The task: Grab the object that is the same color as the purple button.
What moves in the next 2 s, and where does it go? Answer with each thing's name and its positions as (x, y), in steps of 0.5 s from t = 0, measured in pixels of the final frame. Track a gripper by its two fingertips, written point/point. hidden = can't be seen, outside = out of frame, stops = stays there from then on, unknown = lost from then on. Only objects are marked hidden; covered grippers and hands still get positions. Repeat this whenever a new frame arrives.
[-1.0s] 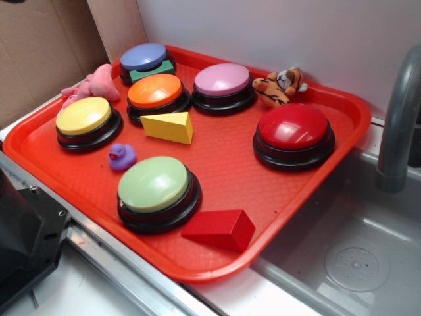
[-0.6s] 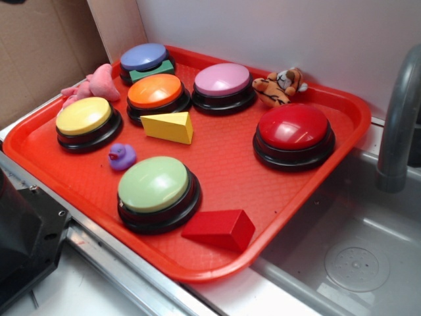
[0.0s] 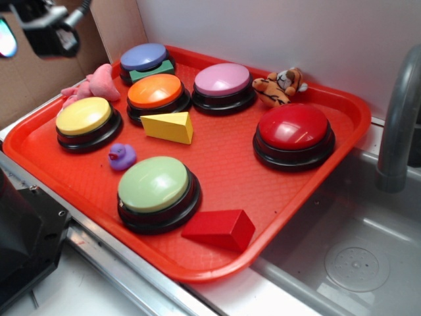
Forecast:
robot's right gripper: (16, 61)/(67, 59) (56, 119)/(109, 108) (85, 155)/(135, 144) (102, 166)/(139, 155) (104, 163)/(133, 155)

